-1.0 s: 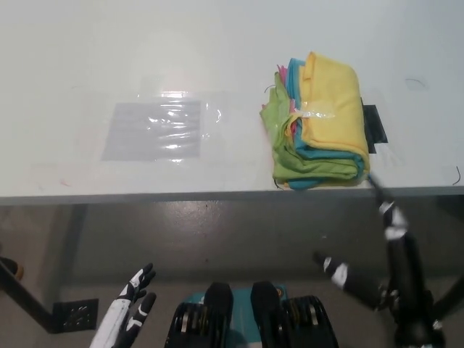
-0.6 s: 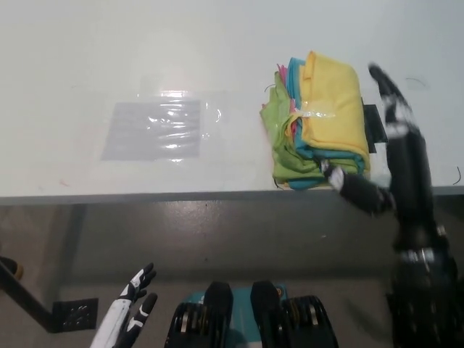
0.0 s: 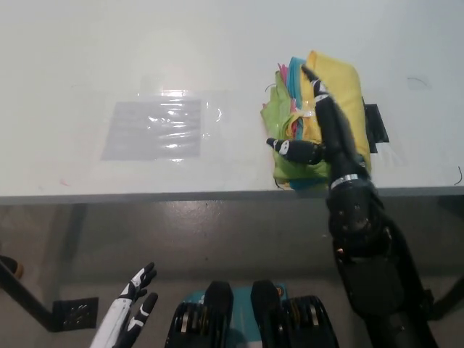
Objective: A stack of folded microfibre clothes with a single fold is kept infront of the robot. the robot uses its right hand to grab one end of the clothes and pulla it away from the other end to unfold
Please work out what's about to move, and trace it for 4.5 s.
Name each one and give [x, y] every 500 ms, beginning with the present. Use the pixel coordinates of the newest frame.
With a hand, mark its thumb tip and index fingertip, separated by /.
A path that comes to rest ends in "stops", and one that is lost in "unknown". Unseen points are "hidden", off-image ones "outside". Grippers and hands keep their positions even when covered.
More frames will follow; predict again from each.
stack of coloured microfibre cloths: [319, 125] [323, 124] [329, 135] [340, 136] [367, 137] [370, 138] [373, 142] stops
left robot hand: [154, 294]/[152, 264] [156, 292]/[153, 262] [156, 288]/[154, 257] [156, 285]/[154, 254] [155, 286]/[153, 254] [155, 286]/[152, 254] [154, 286]/[152, 254] [154, 285]/[152, 254] [156, 287]/[154, 257] [160, 297]/[158, 266]
right robot hand: [268, 141]/[303, 67] [274, 153]/[308, 94] [317, 118]/[333, 108] [348, 114]/[366, 105] [423, 107]/[444, 97] [408, 110]/[460, 117] [429, 79]/[463, 79] [416, 103]/[463, 86] [348, 211]/[448, 157] [339, 269]/[407, 204]

